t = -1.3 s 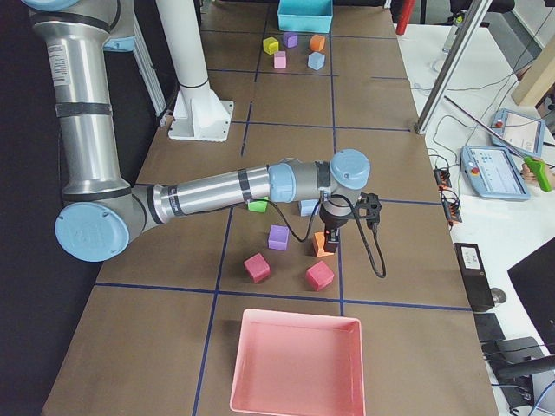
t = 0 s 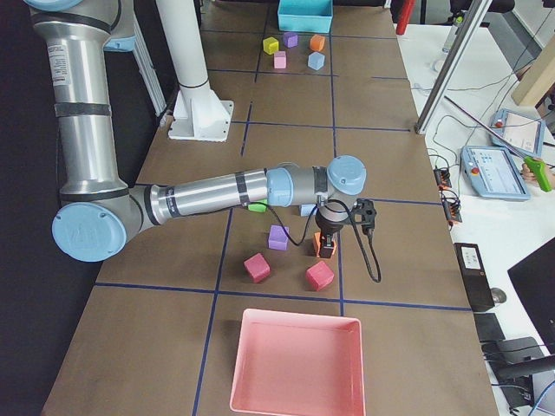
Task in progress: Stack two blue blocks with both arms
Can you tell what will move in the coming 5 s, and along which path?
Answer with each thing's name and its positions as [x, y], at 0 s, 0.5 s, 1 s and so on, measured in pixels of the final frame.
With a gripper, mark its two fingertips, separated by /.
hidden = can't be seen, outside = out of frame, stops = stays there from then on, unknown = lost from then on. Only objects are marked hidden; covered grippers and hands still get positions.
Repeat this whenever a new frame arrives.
light blue block: [309, 205] [309, 205] [309, 205] [309, 205] [309, 205] [309, 205] [310, 200] [313, 188] [314, 154] [314, 115] [312, 118]
robot's right gripper: [323, 226]/[322, 254] [320, 216]/[321, 242] [318, 198]/[321, 221] [315, 192]/[317, 213] [311, 186]/[314, 206] [309, 191]/[312, 210] [306, 195]/[309, 213] [308, 187]/[310, 198] [313, 126]/[313, 135] [312, 112]/[311, 120] [309, 115]/[307, 122]

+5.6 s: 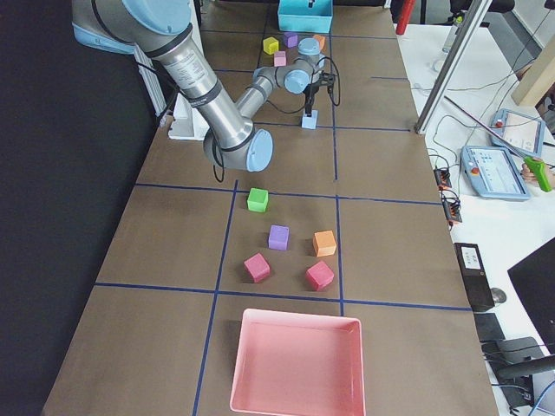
light blue block: [317, 61] [317, 61] [317, 61] [317, 61] [317, 61] [317, 61] [318, 62] [320, 63] [321, 73] hidden hidden
robot's left gripper: [310, 6]/[309, 11] [317, 30]/[313, 38] [329, 48]/[319, 54] [327, 53]/[316, 59] [323, 55]/[313, 61] [318, 58]/[309, 64] [316, 61]/[307, 66] [318, 64]/[313, 68] [320, 77]/[319, 82] [309, 94]/[307, 100] [307, 103]/[306, 110]
robot's right gripper: [312, 100]/[310, 115] [315, 106]/[314, 123] [316, 115]/[315, 132] [316, 117]/[315, 134] [315, 117]/[314, 134] [313, 119]/[313, 136] [313, 120]/[312, 137] [314, 121]/[314, 138] [322, 136]/[322, 153] [326, 148]/[326, 165] [328, 153]/[328, 171]

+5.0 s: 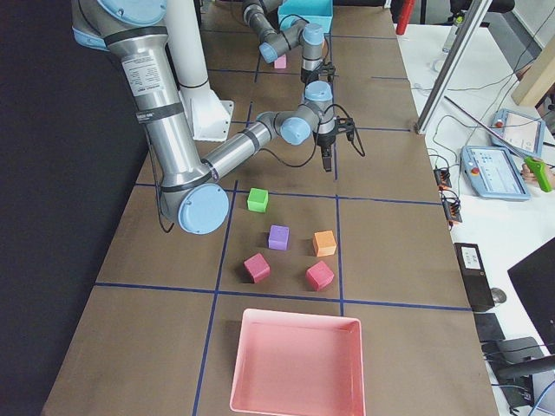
robot's left gripper: [307, 104]/[306, 110] [307, 107]/[307, 114] [307, 108]/[307, 115] [309, 107]/[308, 114] [308, 108]/[307, 115] [308, 107]/[306, 116] [309, 92]/[306, 103] [324, 43]/[319, 53] outside/[324, 6] outside outside
robot's right gripper: [328, 154]/[329, 171] [329, 156]/[330, 174] [330, 156]/[331, 174] [330, 156]/[331, 173] [330, 156]/[330, 173] [330, 155]/[331, 173] [331, 155]/[332, 173] [346, 162]/[347, 182] [348, 203]/[352, 229] [334, 235]/[339, 265] [331, 239]/[337, 269]

